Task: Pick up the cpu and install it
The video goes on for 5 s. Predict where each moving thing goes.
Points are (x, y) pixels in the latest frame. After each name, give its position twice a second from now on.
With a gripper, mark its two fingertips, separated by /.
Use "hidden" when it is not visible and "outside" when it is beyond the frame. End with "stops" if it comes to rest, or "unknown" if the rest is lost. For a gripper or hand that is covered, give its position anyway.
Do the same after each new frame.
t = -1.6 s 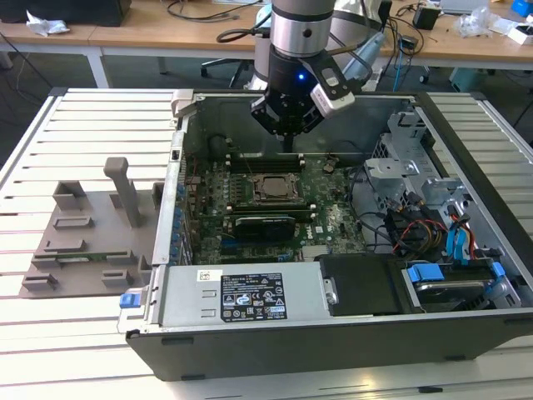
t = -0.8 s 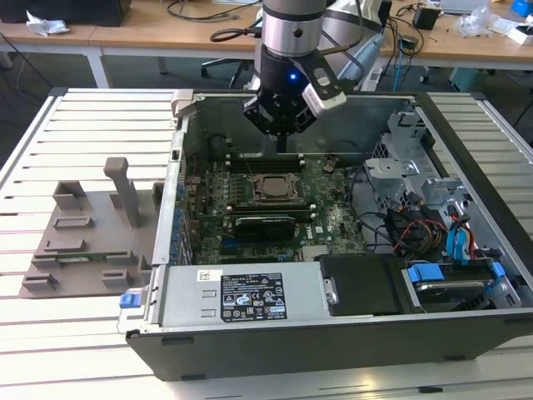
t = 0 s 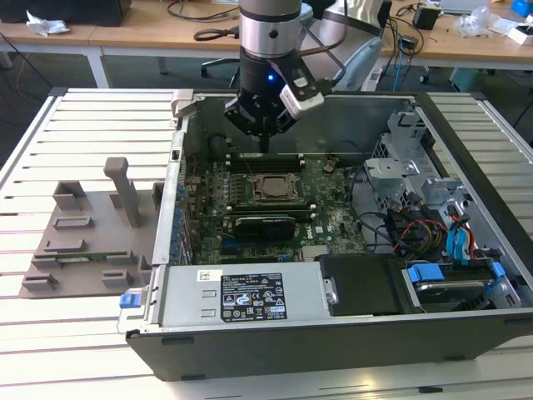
gripper: (265, 152)/(265, 152) (255, 152)/(255, 152) (244, 151)/(244, 151) (238, 149)/(238, 149) (235, 149)/(234, 149) (235, 152)/(234, 152) (237, 152)/(237, 152) (240, 152)/(240, 152) (243, 152)/(243, 152) (246, 152)/(246, 152) (250, 152)/(250, 152)

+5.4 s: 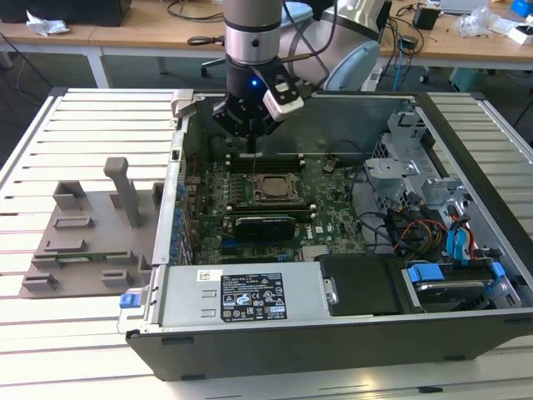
metal CPU socket lever: (255, 162) (266, 165) (270, 166) (270, 166) (270, 166) (270, 166) (270, 166) (270, 166) (271, 167) (272, 169) (272, 172)
gripper: (252, 152)/(251, 152) (253, 152)/(253, 152) (254, 152)/(254, 152) (256, 152)/(255, 152) (258, 153)/(258, 153) (260, 157)/(259, 157) (261, 162)/(261, 162) (262, 167)/(262, 167) (265, 168)/(265, 168) (268, 170)/(268, 170) (274, 171)/(273, 171)

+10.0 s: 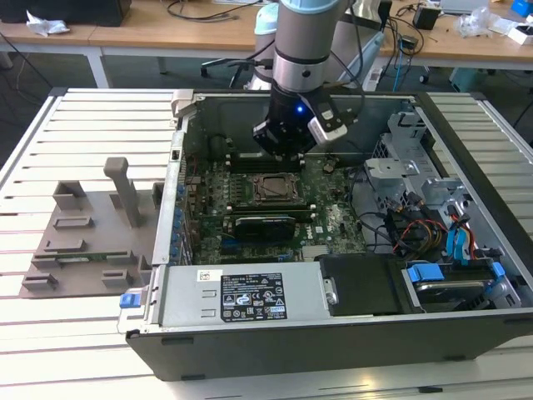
gripper: (284, 169)/(284, 169) (285, 164)/(285, 164) (285, 159)/(285, 159) (286, 156)/(285, 157) (286, 154)/(286, 154) (287, 150)/(286, 150) (288, 144)/(287, 144) (288, 139)/(288, 139) (289, 133)/(289, 133) (289, 129)/(289, 129) (290, 125)/(290, 125)

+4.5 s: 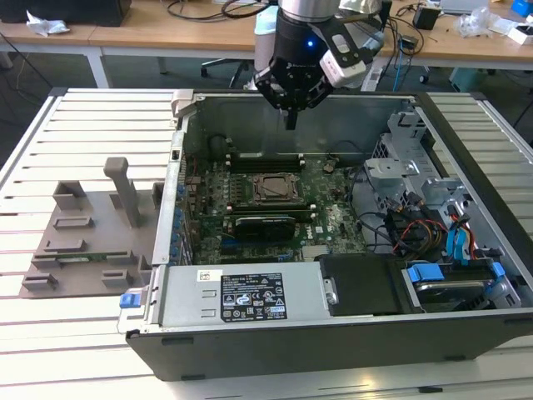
gripper: (289, 129)/(289, 129) (290, 125)/(290, 125) (290, 122)/(290, 122) (290, 122)/(290, 122) (290, 122)/(290, 122) (291, 124)/(290, 124) (291, 127)/(291, 127) (292, 129)/(291, 129) (292, 132)/(292, 132) (293, 136)/(292, 136) (293, 139)/(293, 139)

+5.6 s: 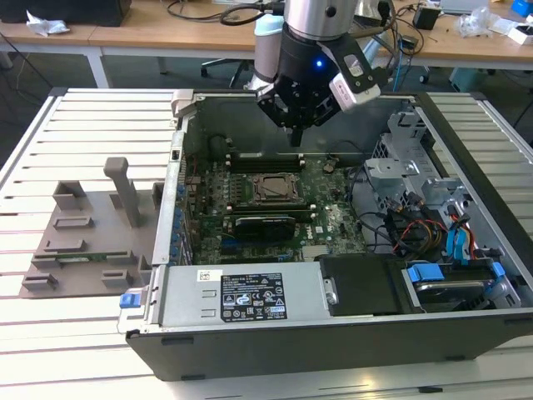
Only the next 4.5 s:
gripper: (294, 144)/(293, 144) (293, 144)/(293, 144) (292, 139)/(292, 139) (292, 141)/(292, 141) (292, 143)/(291, 143) (291, 145)/(291, 145) (291, 147)/(291, 147) (291, 151)/(290, 151) (290, 156)/(289, 156) (289, 160)/(289, 160)

